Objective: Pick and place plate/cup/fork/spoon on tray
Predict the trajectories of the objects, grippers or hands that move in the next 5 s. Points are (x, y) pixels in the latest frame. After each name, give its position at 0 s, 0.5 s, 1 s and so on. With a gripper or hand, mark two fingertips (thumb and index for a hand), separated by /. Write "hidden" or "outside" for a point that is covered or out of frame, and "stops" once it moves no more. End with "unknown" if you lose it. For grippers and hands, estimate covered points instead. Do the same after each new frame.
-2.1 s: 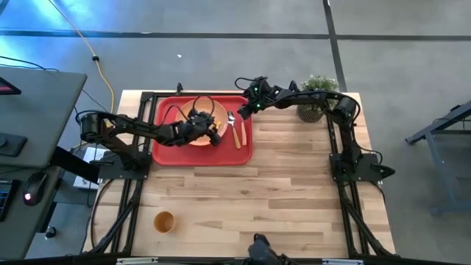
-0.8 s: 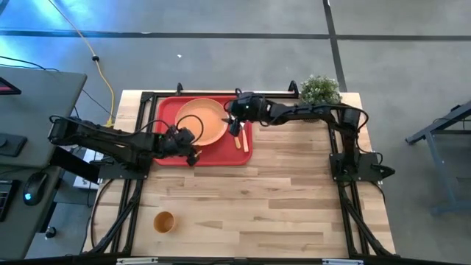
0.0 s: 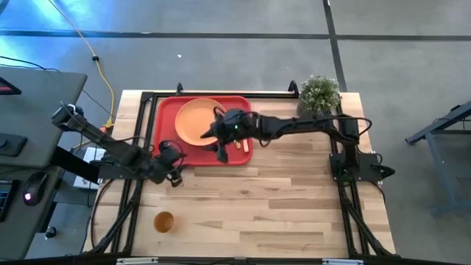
orange cup: (165, 222) (165, 222) (165, 222) (166, 221) (168, 201) (171, 158) (174, 115) (176, 106) (177, 104) (181, 105) (184, 105)
orange plate: (202, 121) (202, 121) (202, 121) (202, 121) (202, 121) (202, 121) (202, 121) (203, 122) (205, 123) (208, 126) (211, 128)
robot's left gripper: (187, 155)/(190, 163) (188, 182)/(187, 191) (174, 204)/(170, 213) (167, 207)/(163, 215) (175, 193)/(175, 194) (178, 124)/(178, 124) (169, 103)/(169, 103) (164, 99)/(164, 99) (166, 103)/(166, 103) (169, 101)/(173, 102) (174, 96)/(180, 98)
robot's right gripper: (202, 149)/(202, 139) (196, 180)/(194, 169) (209, 190)/(213, 180) (210, 189)/(215, 179) (217, 177)/(223, 168) (227, 159)/(232, 150) (232, 150)/(236, 142) (227, 161)/(229, 152) (236, 159)/(238, 150) (255, 141)/(259, 134) (254, 137)/(259, 133)

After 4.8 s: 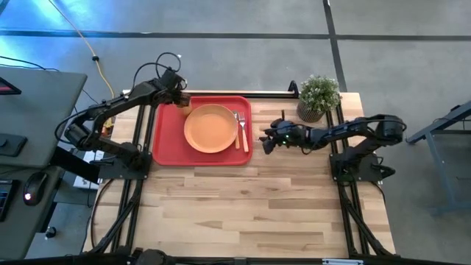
orange cup: (184, 105) (184, 105) (184, 105) (185, 105) (185, 105) (188, 111) (199, 120) (210, 129) (216, 133) stops
red tray: (202, 130) (202, 130) (203, 131) (205, 132) (205, 132) (209, 137) (220, 147) (230, 157) (236, 163) stops
orange plate: (210, 128) (211, 128) (212, 129) (213, 130) (214, 130) (218, 134) (229, 145) (240, 155) (246, 161) stops
spoon with orange handle: (236, 130) (236, 130) (238, 130) (239, 131) (240, 131) (244, 135) (256, 145) (268, 156) (273, 162) stops
fork with peach handle: (244, 132) (244, 132) (245, 133) (247, 134) (247, 134) (251, 138) (262, 150) (274, 161) (279, 167) stops
robot's left gripper: (170, 96)/(176, 97) (175, 103)/(181, 107) (181, 137)/(185, 141) (186, 148)/(186, 148) (187, 152)/(187, 152) (195, 161)/(195, 161) (202, 172)/(202, 172) (209, 173)/(209, 173) (217, 164)/(217, 164) (221, 141)/(221, 141) (204, 129)/(204, 129)
robot's right gripper: (259, 138)/(264, 134) (247, 138)/(253, 135) (249, 144)/(253, 139) (245, 154)/(246, 153) (241, 157)/(241, 157) (250, 164)/(250, 163) (263, 178)/(263, 178) (273, 190)/(273, 190) (278, 196)/(278, 196) (268, 162)/(268, 162) (272, 142)/(272, 142)

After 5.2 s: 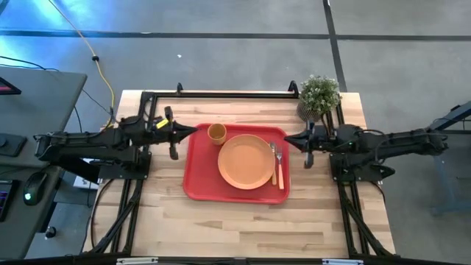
robot's left gripper: (197, 129)/(197, 129) (187, 136)/(187, 136) (182, 141)/(182, 141) (185, 146)/(185, 146) (185, 148)/(185, 148) stops
robot's right gripper: (283, 139)/(283, 139) (291, 148)/(291, 148) (296, 144)/(296, 144) (296, 145)/(296, 145) stops

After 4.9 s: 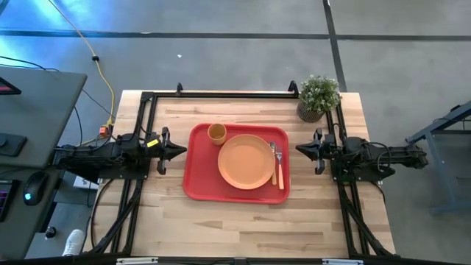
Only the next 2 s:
human hand: outside (7, 194)/(22, 178) (16, 191)/(29, 176) stops

